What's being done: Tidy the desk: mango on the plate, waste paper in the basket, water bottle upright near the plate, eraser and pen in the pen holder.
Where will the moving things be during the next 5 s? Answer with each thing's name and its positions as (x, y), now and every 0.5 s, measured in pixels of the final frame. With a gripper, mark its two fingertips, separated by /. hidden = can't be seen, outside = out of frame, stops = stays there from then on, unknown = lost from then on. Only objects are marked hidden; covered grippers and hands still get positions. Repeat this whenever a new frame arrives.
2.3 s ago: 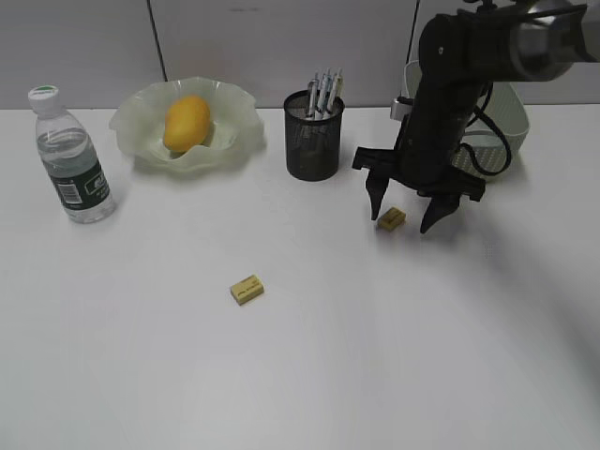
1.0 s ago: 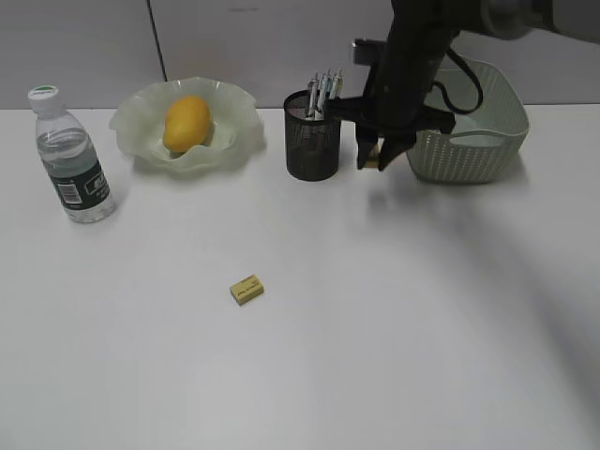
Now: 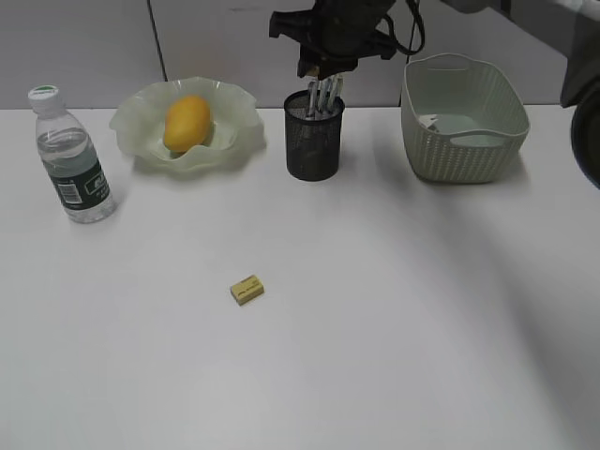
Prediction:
robot's right gripper: (302, 71)/(318, 74) (296, 90)/(324, 94) (300, 74)/(334, 77) (306, 38)/(342, 40) (364, 67)/(404, 62) (457, 131)/(504, 118) (572, 219)/outside outside outside stops

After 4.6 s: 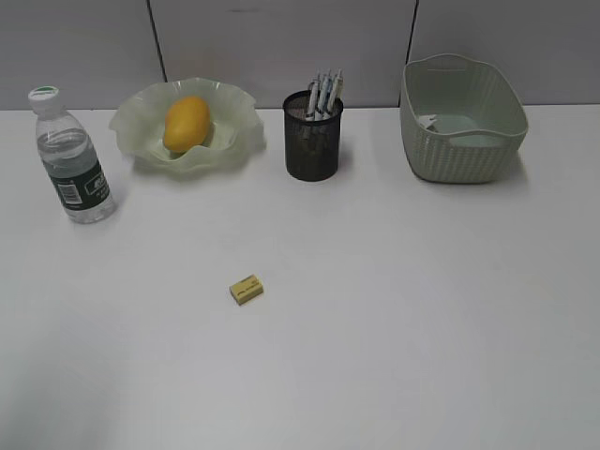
robot's left gripper: outside outside (61, 207)/(101, 234) (188, 239)/(225, 263) (228, 252)/(258, 279) (227, 268)/(253, 294) (232, 281)/(248, 297) (236, 270)/(247, 281) (283, 89)/(297, 97) (302, 62)/(316, 66) (304, 79)/(329, 85)

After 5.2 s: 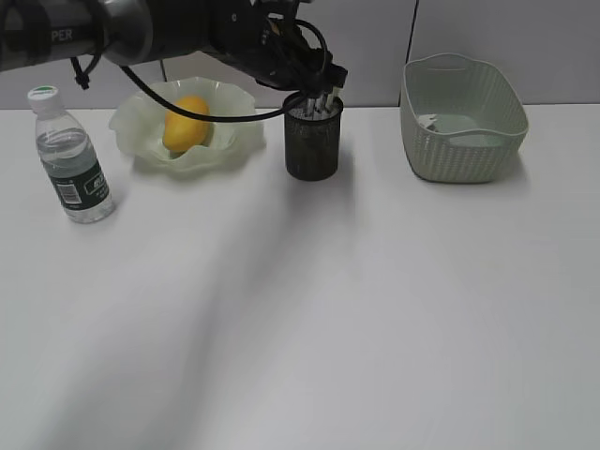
robot's left gripper: (303, 80)/(330, 86) (273, 76)/(305, 83) (224, 60)/(262, 67) (147, 86)/(190, 94) outside outside stops

